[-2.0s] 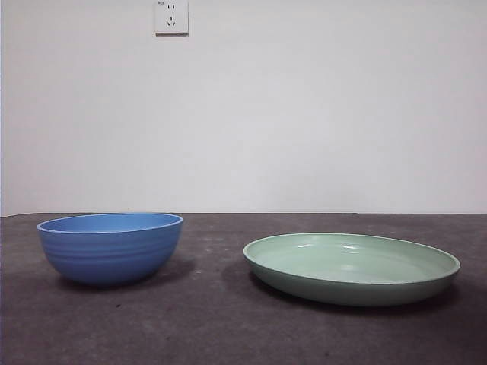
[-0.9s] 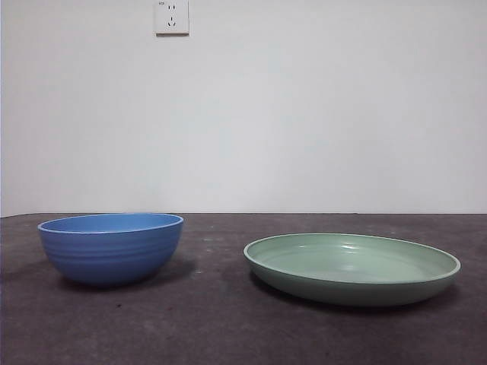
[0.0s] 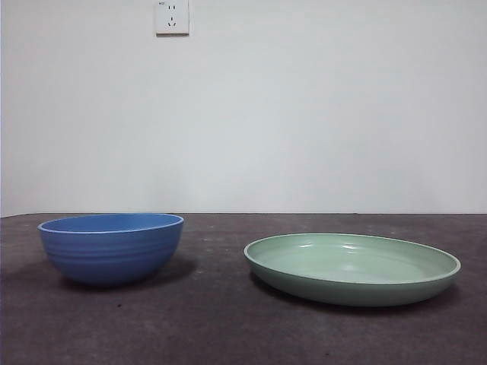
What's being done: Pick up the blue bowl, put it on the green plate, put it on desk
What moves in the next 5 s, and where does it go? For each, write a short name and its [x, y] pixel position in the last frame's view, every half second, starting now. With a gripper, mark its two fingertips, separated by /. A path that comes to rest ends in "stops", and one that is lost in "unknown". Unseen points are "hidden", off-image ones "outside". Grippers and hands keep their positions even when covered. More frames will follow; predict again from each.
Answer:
blue bowl: [110, 249] [110, 249] [110, 249] [110, 249] [110, 249] [111, 248] [114, 247] [115, 225] [171, 183] [281, 196] [334, 229]
left gripper: outside outside [0, 84]/[21, 34] [7, 123]/[63, 77] [20, 196]/[95, 157] [33, 236]/[95, 209] [45, 233]/[75, 227] [47, 222]/[68, 220] [109, 178]/[123, 175] [218, 187]/[230, 184] [270, 215]/[291, 211]
right gripper: outside outside [459, 8]/[485, 49] [460, 10]/[485, 51] [464, 14]/[485, 55] [465, 15]/[485, 56] [466, 16]/[485, 57] [480, 17]/[485, 58] outside outside outside

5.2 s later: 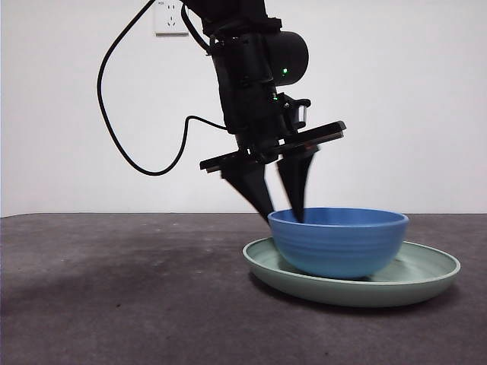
blue bowl: [339, 243] [339, 244] [339, 244] [339, 244] [339, 244] [339, 244] [339, 244] [339, 244] [321, 224] [289, 190] [208, 199]
green plate: [352, 269] [352, 269] [352, 269] [352, 269] [352, 269] [352, 269] [352, 269] [352, 269] [333, 249] [299, 214] [214, 226]
left gripper: [275, 227]/[301, 223] [232, 150]/[303, 128] [196, 42]/[266, 2] outside outside outside outside outside outside outside outside
right gripper: outside outside outside outside [479, 30]/[485, 53] [446, 114]/[485, 137] [418, 202]/[480, 223] [412, 249]/[456, 258] [396, 241]/[419, 242] [370, 207]/[380, 206] [296, 218]/[305, 217]

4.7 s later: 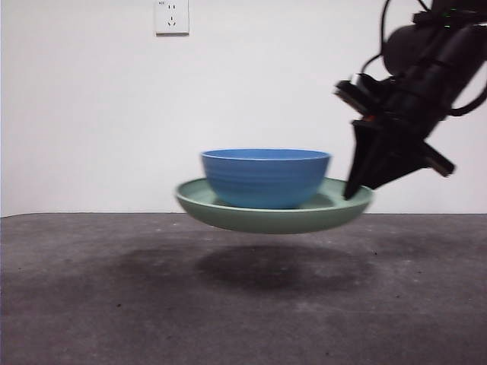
blue bowl: [266, 179] [185, 207] [194, 238] [196, 244] stops
green plate: [274, 205] [190, 235] [198, 264] [200, 270] stops
right gripper: [346, 199]/[355, 198] [276, 226]/[285, 225] [284, 257]/[294, 255] [304, 171]/[353, 182] outside outside outside outside outside outside outside

